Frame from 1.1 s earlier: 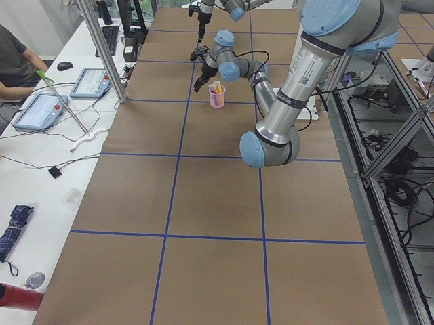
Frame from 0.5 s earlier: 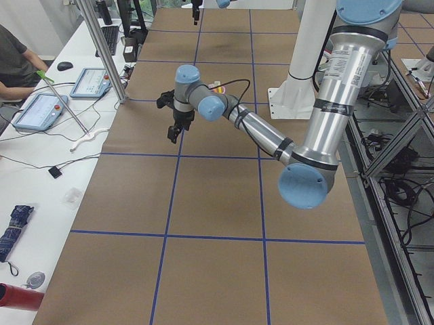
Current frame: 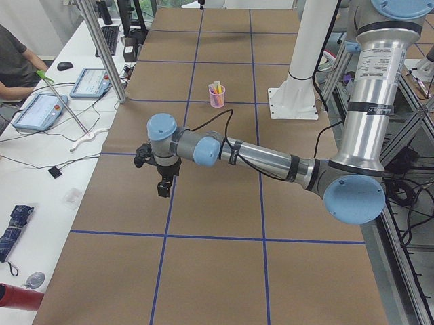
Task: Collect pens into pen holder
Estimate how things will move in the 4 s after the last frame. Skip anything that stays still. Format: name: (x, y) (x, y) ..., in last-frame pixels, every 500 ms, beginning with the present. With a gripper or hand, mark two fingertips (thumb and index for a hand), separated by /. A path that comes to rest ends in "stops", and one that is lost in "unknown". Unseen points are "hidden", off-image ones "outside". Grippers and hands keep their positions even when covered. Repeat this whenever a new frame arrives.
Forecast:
human hand on the left: outside outside (39, 70)/(41, 67) (39, 70)/(43, 72) (39, 71)/(44, 77) stops
human hand on the right: (43, 71)/(45, 74) (43, 71)/(45, 74) (43, 71)/(45, 74) (44, 71)/(45, 75) (45, 74)/(48, 78) (46, 78)/(51, 80) stops
robot's left gripper: (168, 202)/(176, 182) (169, 226)/(175, 203) (169, 224)/(174, 201) (166, 224)/(169, 201) (166, 227)/(169, 204) (165, 223)/(169, 200) stops

